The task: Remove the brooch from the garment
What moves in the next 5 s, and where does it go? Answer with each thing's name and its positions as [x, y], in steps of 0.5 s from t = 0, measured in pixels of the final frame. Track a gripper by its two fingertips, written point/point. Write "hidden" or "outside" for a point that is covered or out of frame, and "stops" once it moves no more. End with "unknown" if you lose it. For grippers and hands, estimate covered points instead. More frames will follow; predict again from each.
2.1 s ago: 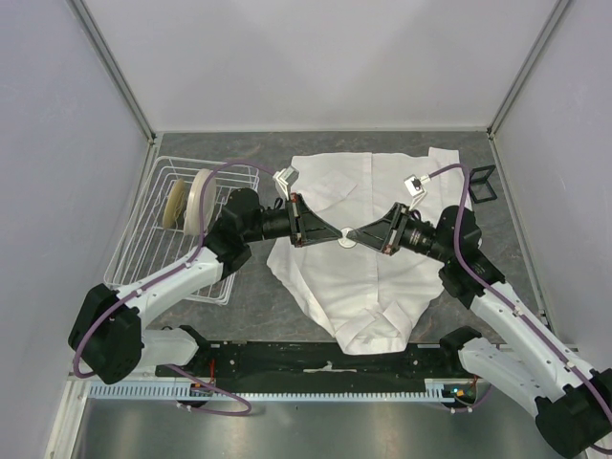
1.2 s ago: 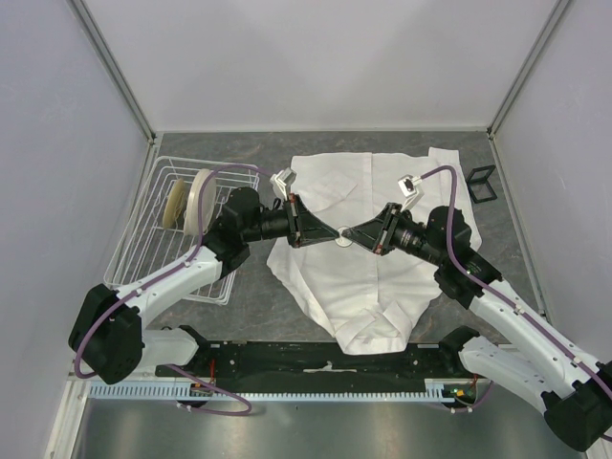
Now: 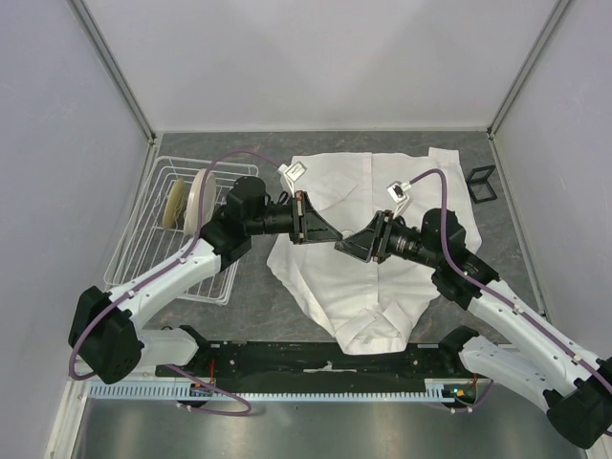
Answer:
robot's right gripper: [337, 244]/[343, 242] [340, 246]/[350, 243] [340, 242]/[350, 242] [344, 241]/[350, 240] [345, 239]/[352, 238] [348, 236]/[352, 236] [349, 236]/[351, 236] [349, 233]/[351, 233] [350, 232]/[351, 231] stops

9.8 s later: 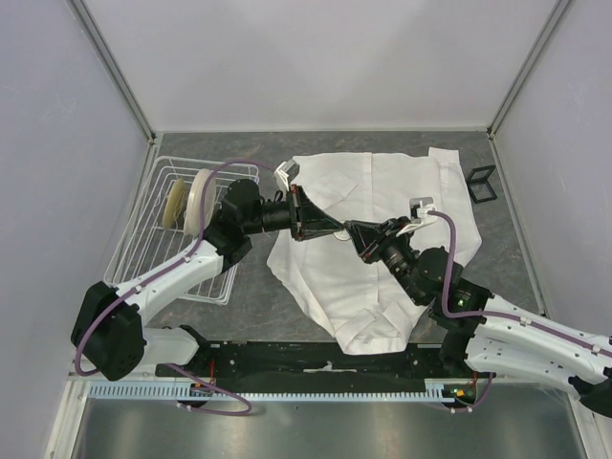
round white brooch: [342, 232] [342, 243] [345, 248] stops
robot's left gripper: [344, 227]/[344, 227] [343, 238]/[343, 238] [343, 248]/[343, 248] [346, 247]/[346, 247] [346, 245]/[346, 245] [339, 238]/[339, 238] [340, 243]/[339, 242] [341, 249]/[341, 248] stops
robot's right gripper: [345, 223]/[347, 222] [344, 234]/[357, 234] [345, 246]/[353, 245] [345, 257]/[348, 256] [348, 256]/[348, 256] [349, 261]/[349, 261] [348, 259]/[348, 259] [347, 258]/[347, 258] [346, 258]/[349, 257] [350, 252]/[358, 249] [346, 247]/[350, 246]

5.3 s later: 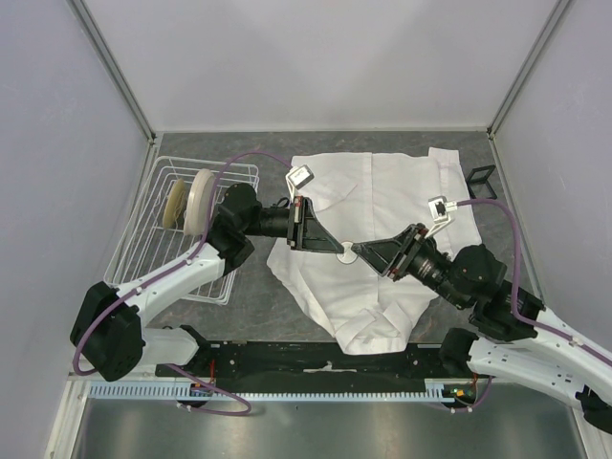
round white brooch: [347, 252] [346, 253] [346, 253] [345, 252] [343, 246] [343, 244] [344, 243] [345, 242] [344, 241] [341, 238] hidden
robot's left gripper: [343, 248]/[343, 248] [343, 249]/[343, 249] [343, 249]/[343, 249] [342, 249]/[342, 249] [340, 240]/[340, 240] [340, 240]/[340, 240] [341, 240]/[341, 240] [341, 239]/[341, 239] [340, 239]/[340, 239] [325, 236]/[332, 228] [284, 221]/[298, 217]
robot's right gripper: [353, 244]/[358, 243] [344, 246]/[348, 245] [347, 246]/[349, 245] [346, 245]/[347, 245] [343, 236]/[344, 236] [343, 236]/[345, 236] [342, 237]/[350, 235] [352, 247]/[360, 245] [347, 246]/[350, 245] [347, 238]/[347, 238] [421, 187]/[421, 187]

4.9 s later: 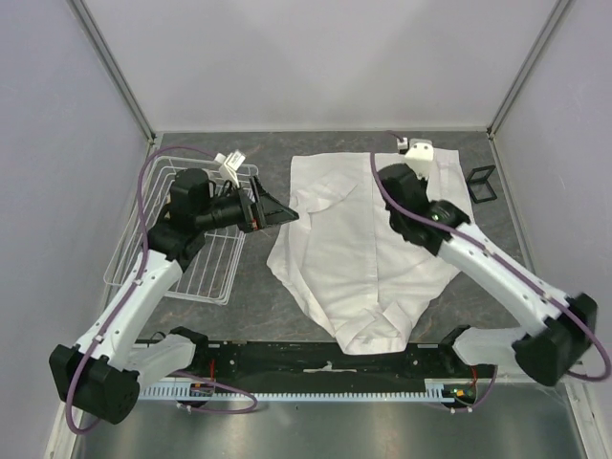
robot's left gripper: [283, 219]/[297, 214] [299, 231]/[312, 231] [315, 245]/[327, 250] [316, 247]/[329, 250] [317, 247]/[329, 251] [317, 248]/[330, 252] [318, 248]/[330, 252] [318, 249]/[330, 253] [317, 248]/[329, 251] [306, 238]/[320, 241] [267, 207]/[280, 223]
robot's right gripper: [406, 190]/[406, 190] [482, 181]/[482, 181] [496, 183]/[496, 183] [493, 187]/[493, 187] [492, 188]/[492, 188] [490, 189]/[490, 189] [490, 187]/[491, 187] [488, 189]/[492, 189] [471, 183]/[482, 183] [447, 179]/[462, 182] [446, 166]/[483, 172]

